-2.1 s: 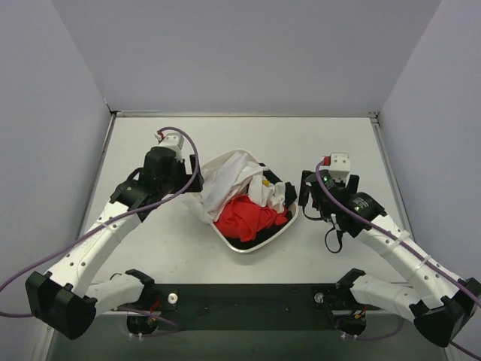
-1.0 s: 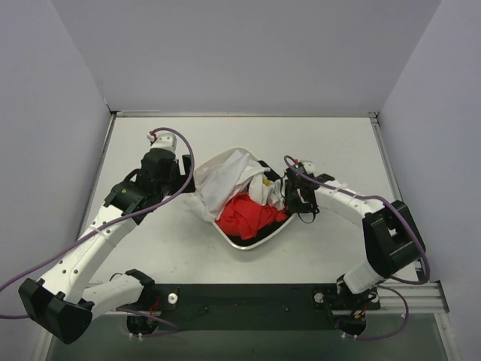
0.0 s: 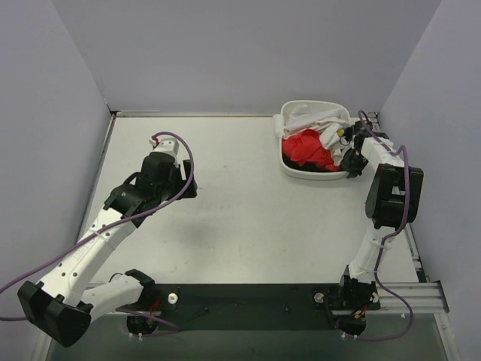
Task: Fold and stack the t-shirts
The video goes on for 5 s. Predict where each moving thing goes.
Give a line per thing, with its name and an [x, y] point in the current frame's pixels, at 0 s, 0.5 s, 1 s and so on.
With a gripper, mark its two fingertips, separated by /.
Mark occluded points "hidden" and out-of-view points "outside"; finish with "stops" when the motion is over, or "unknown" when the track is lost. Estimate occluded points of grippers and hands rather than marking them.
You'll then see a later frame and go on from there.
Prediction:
white laundry basket: [316, 140] [325, 138] [330, 138] stops
white t-shirt: [312, 118] [319, 117] [321, 117] [322, 117] [322, 117] [321, 118] [296, 117] [246, 136] [233, 220] stops
robot's left gripper: [174, 186]/[196, 185] [177, 189]/[199, 189] [178, 193]/[201, 194] [178, 194]/[201, 193] [180, 192]/[203, 192] [180, 192]/[203, 191] [179, 192]/[202, 191] [174, 189]/[198, 187] stops
robot's right gripper: [345, 175]/[348, 178] [359, 171]/[362, 173] [362, 146]/[385, 158] [323, 97]/[343, 109] [309, 110]/[324, 122] [311, 122]/[313, 124] [300, 107]/[302, 108] [269, 107]/[272, 107] [257, 179]/[285, 176] [285, 158]/[311, 159] [293, 158]/[300, 158]

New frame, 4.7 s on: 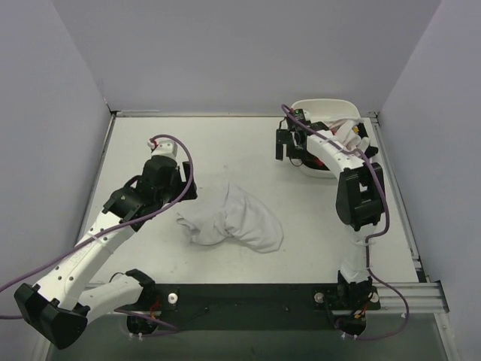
white laundry basket: [331, 138] [335, 139] [354, 140] [362, 141] stops
white t-shirt: [233, 220] [233, 220] [233, 220] [233, 220] [233, 220] [233, 220] [233, 220] [231, 208] [221, 172] [218, 135] [229, 183]
robot's left gripper: [172, 188]/[195, 186] [170, 188]/[194, 186] [170, 188]/[194, 186] [173, 187]/[196, 186] [175, 186]/[200, 184] [178, 204]/[200, 200] [179, 222]/[192, 218] [185, 218]/[186, 217] [205, 167]/[205, 167] [229, 121]/[229, 121] [257, 208]/[257, 208]
robot's right gripper: [283, 159]/[306, 160] [298, 157]/[301, 157] [315, 155]/[318, 155] [316, 155]/[334, 156] [290, 134]/[318, 128] [259, 192]/[285, 188] [258, 200]/[284, 195] [261, 207]/[287, 201] [264, 216]/[290, 210] [269, 216]/[295, 212] [276, 215]/[303, 211]

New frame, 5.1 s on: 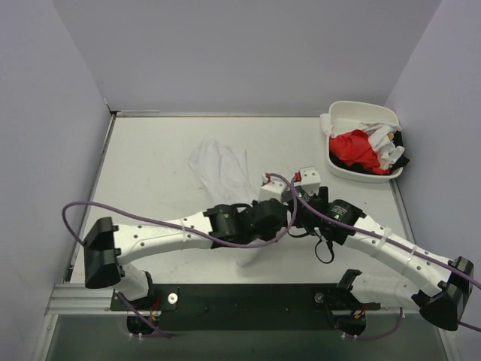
white t-shirt: [232, 195] [257, 215] [263, 219] [263, 219] [263, 219] [263, 219] [263, 219] [263, 219] [262, 218] [259, 215] [256, 212]
robot's left gripper: [276, 227]/[276, 227] [293, 233]/[318, 245] [191, 174]/[219, 170] [166, 195]/[190, 187] [168, 199]/[191, 190] [169, 198]/[191, 189] [175, 205]/[195, 197] [181, 191]/[198, 183] [181, 184]/[194, 177] [187, 174]/[187, 174] [179, 150]/[179, 150]
robot's right gripper: [283, 214]/[311, 211] [314, 217]/[345, 217] [263, 207]/[290, 202] [230, 196]/[251, 191] [238, 199]/[252, 195] [248, 195]/[250, 195] [256, 189]/[258, 188] [270, 196]/[272, 196] [273, 202]/[275, 201] [274, 205]/[276, 204] [287, 184]/[289, 184]

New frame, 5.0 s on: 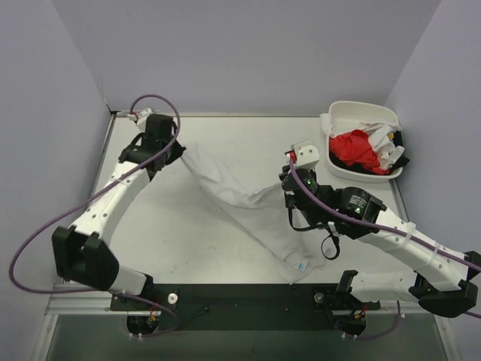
white t-shirt: [256, 212] [233, 183] [244, 214] [225, 261] [246, 238] [244, 211] [241, 193] [267, 232] [249, 237] [258, 191] [251, 184]
robot's left gripper: [179, 150]/[179, 150] [161, 120]/[161, 120] [132, 153]/[132, 153] [160, 156]/[160, 156] [202, 161]/[202, 161] [177, 151]/[177, 151] [159, 105]/[159, 105] [131, 133]/[131, 133] [192, 168]/[192, 168] [182, 158]/[182, 158] [181, 144]/[181, 144]
robot's right gripper: [287, 184]/[289, 183] [312, 154]/[314, 153] [368, 180]/[368, 177] [324, 184]/[325, 181] [307, 151]/[309, 151] [297, 146]/[299, 146] [333, 122]/[335, 121] [418, 161]/[420, 159] [322, 118]/[324, 118] [309, 101]/[311, 102] [304, 120]/[305, 120]

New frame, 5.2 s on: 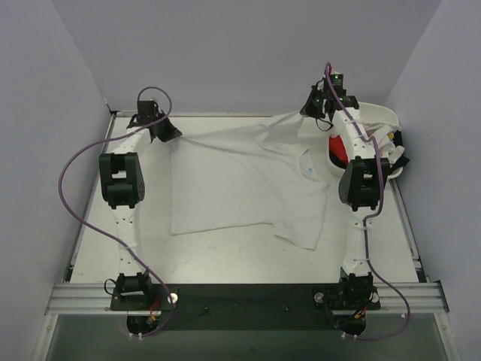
white t-shirt: [247, 180] [240, 180] [240, 180] [240, 180] [240, 182] [237, 189] [242, 210] stops
robot's left gripper: [180, 134]/[180, 134] [175, 129]/[187, 117] [196, 136]/[214, 127] [197, 182]/[218, 176] [189, 196]/[211, 192] [184, 210]/[206, 205] [187, 236]/[211, 231] [188, 188]/[213, 179] [186, 197]/[211, 190] stops
robot's right gripper: [302, 113]/[303, 113] [278, 90]/[298, 98] [263, 129]/[288, 132] [271, 181]/[297, 183] [268, 202]/[292, 204] [266, 216]/[292, 218] [273, 237]/[300, 239] [261, 174]/[288, 177] [289, 164]/[300, 166] [294, 173]/[302, 174] [295, 172]/[303, 174]

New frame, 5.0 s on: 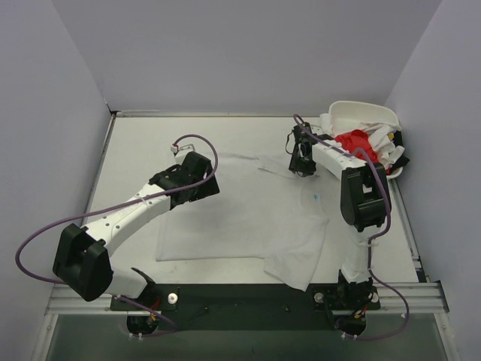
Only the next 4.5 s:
robot's left gripper: [189, 196]/[213, 189] [189, 197]/[213, 190] [188, 199]/[212, 192] [187, 199]/[211, 193] [188, 201]/[212, 194] [191, 202]/[214, 196] [191, 202]/[215, 196] stops
robot's right gripper: [295, 172]/[303, 174] [294, 174]/[298, 175] [294, 169]/[296, 169] [289, 128]/[291, 128] [274, 146]/[296, 153] [263, 135]/[288, 141] [271, 153]/[296, 156] [276, 156]/[300, 158] [271, 148]/[295, 150] [262, 132]/[284, 138]

